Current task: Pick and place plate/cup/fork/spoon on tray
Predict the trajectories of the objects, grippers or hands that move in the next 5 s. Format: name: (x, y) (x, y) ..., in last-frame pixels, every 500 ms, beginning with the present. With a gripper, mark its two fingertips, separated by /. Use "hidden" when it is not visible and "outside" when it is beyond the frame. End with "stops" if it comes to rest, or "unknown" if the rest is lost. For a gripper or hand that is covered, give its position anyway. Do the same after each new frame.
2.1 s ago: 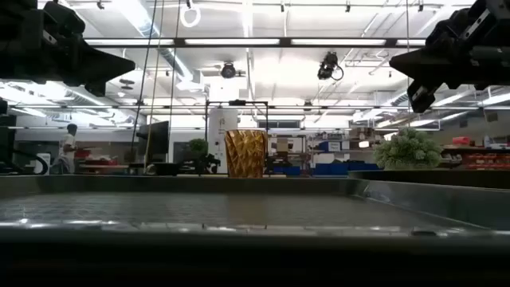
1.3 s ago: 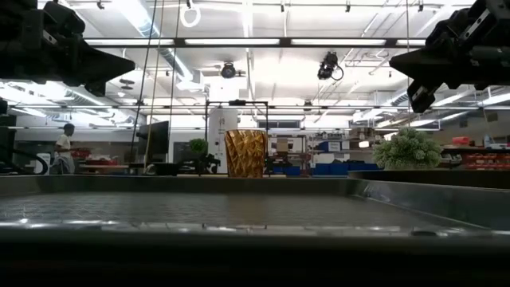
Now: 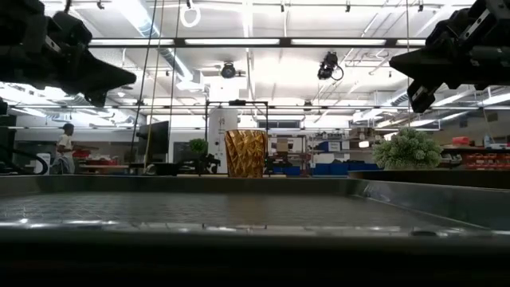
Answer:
amber faceted cup: (245, 155) (245, 155) (245, 155) (245, 155) (245, 155) (245, 155) (245, 155) (243, 155) (270, 127) (304, 106) (325, 132)
left gripper: (136, 77)/(134, 80) (161, 96)/(159, 98) (204, 108)/(204, 107) (240, 118)/(242, 116) (246, 123)/(249, 121) (240, 135)/(243, 134) (238, 142)/(241, 142) (237, 143)/(240, 141) (261, 106)/(263, 104) (293, 75)/(293, 72) (315, 99)/(314, 95)

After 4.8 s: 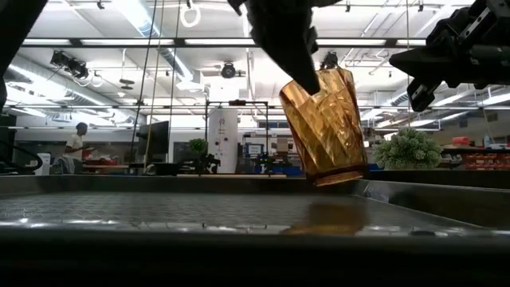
amber faceted cup: (326, 126) (324, 141) (322, 146) stops
left gripper: (315, 93)/(313, 90) (316, 107)/(315, 103) (319, 107)/(317, 108) (327, 99)/(334, 96) (401, 90)/(396, 88) (476, 82)/(455, 84) (485, 90)/(457, 89) (497, 120)/(464, 117) (486, 170)/(454, 154) (470, 214)/(440, 178) (462, 226)/(434, 185)

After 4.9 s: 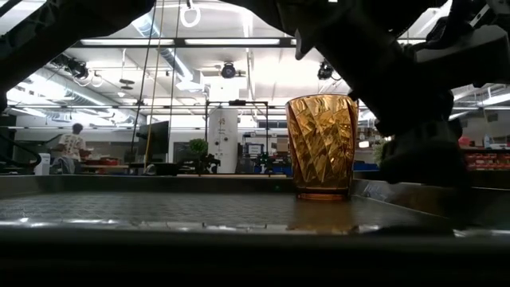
black plate: (443, 182) (443, 182) (448, 167) (453, 147) (457, 144) (460, 145) (469, 119) (475, 105) (477, 102) (465, 89) (454, 76)
left gripper: (464, 226)/(434, 183) (454, 224)/(434, 190) (458, 211)/(446, 183) (465, 172)/(456, 157) (481, 158)/(473, 145) (500, 149)/(490, 137) (508, 104)/(508, 94) (508, 76)/(508, 68) outside outside outside

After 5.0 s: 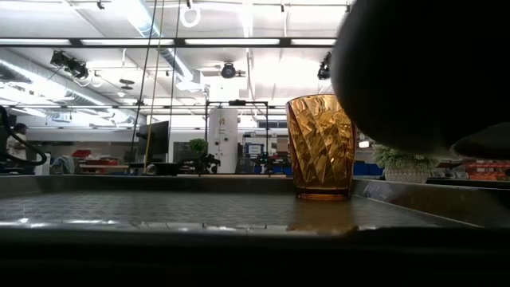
black plate: (454, 76) (404, 63) (353, 50) (291, 65) (274, 74) (256, 87) (245, 89) (246, 96) (246, 150) (249, 182) (255, 183)
left gripper: outside outside outside outside outside outside outside (244, 11)/(249, 6) (253, 4)/(255, 24) (278, 91)/(271, 91) (377, 168)/(341, 138)

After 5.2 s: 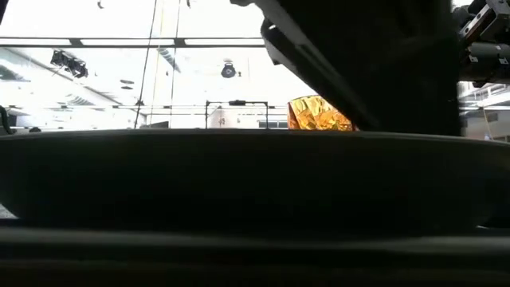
black plate: (258, 183) (283, 183) stops
left gripper: (434, 179)/(382, 145) (498, 167)/(422, 132) outside outside (508, 102)/(507, 91) (508, 73)/(508, 74) (508, 50)/(508, 57) (508, 81)/(508, 83) (508, 111)/(508, 109) (501, 119)/(499, 116) (487, 111)/(482, 111)

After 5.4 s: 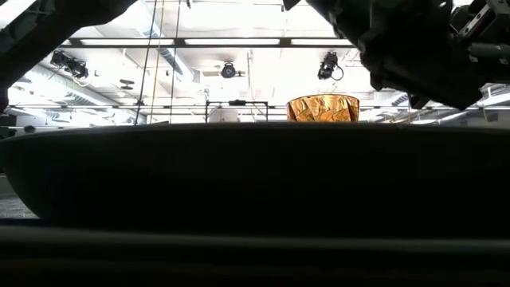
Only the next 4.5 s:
left gripper: (476, 104)/(468, 107) (452, 117)/(445, 118) (459, 112)/(449, 114) (464, 115)/(453, 117) (471, 134)/(457, 133) (472, 158)/(460, 155) (479, 145)/(472, 143) (495, 109)/(491, 108) (508, 72)/(508, 73) outside

